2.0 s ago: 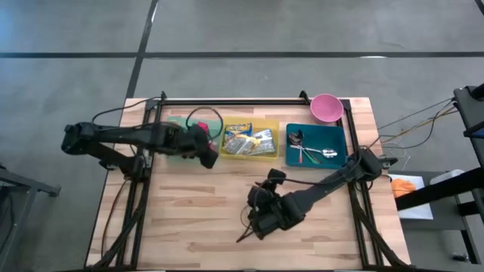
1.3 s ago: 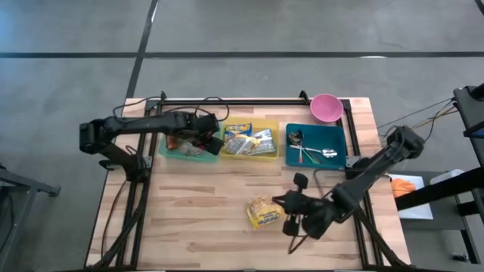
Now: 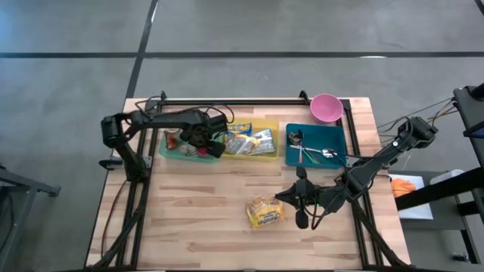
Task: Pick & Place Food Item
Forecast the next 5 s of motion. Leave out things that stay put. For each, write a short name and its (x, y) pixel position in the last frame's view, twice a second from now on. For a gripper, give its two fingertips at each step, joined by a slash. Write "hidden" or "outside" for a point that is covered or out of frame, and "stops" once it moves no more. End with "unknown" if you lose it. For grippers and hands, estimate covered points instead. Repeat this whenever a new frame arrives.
robot's left gripper: (201, 148)/(209, 152) (199, 146)/(212, 153) (198, 142)/(211, 149) (189, 144)/(201, 154) (210, 173)/(215, 185) stops
robot's right gripper: (275, 197)/(275, 197) (275, 197)/(275, 197) (276, 197)/(276, 196) (276, 198)/(276, 198) (274, 201)/(274, 201) (283, 200)/(283, 200) (282, 201)/(285, 198) (277, 209)/(285, 203) (274, 220)/(282, 213) (276, 223)/(284, 216) (279, 220)/(280, 219)

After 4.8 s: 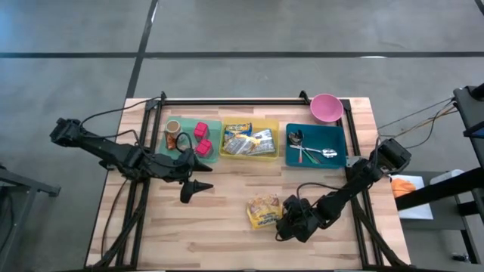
yellow snack bag: (265, 212) (266, 211) (268, 207) (275, 196) (275, 175) (275, 156) (273, 142) (268, 137) (262, 138) stops
robot's right gripper: (277, 222)/(282, 217) (279, 219)/(279, 219) (278, 211)/(278, 211) (279, 199)/(279, 199) (276, 177)/(276, 177) (276, 157)/(276, 157) (276, 141)/(276, 141) (273, 136)/(273, 136) (269, 143)/(269, 143) (260, 147)/(260, 147) (259, 148)/(259, 147)

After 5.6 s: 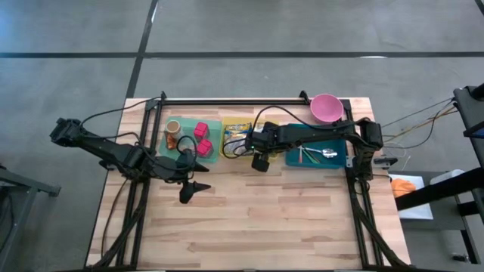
robot's left gripper: (209, 171)/(211, 187) (209, 171)/(211, 187) (209, 170)/(210, 187) (208, 165)/(206, 184) (199, 176)/(190, 195) (207, 160)/(200, 178) (202, 159)/(197, 175) (201, 162)/(197, 178) (200, 157)/(199, 172) stops
robot's right gripper: (257, 153)/(261, 142) (257, 155)/(262, 139) (257, 154)/(262, 138) (255, 162)/(260, 144) (288, 187)/(284, 167) (300, 184)/(289, 167) (296, 177)/(289, 160) (304, 178)/(298, 160) (304, 181)/(299, 162) (301, 175)/(298, 157) (301, 175)/(298, 158)

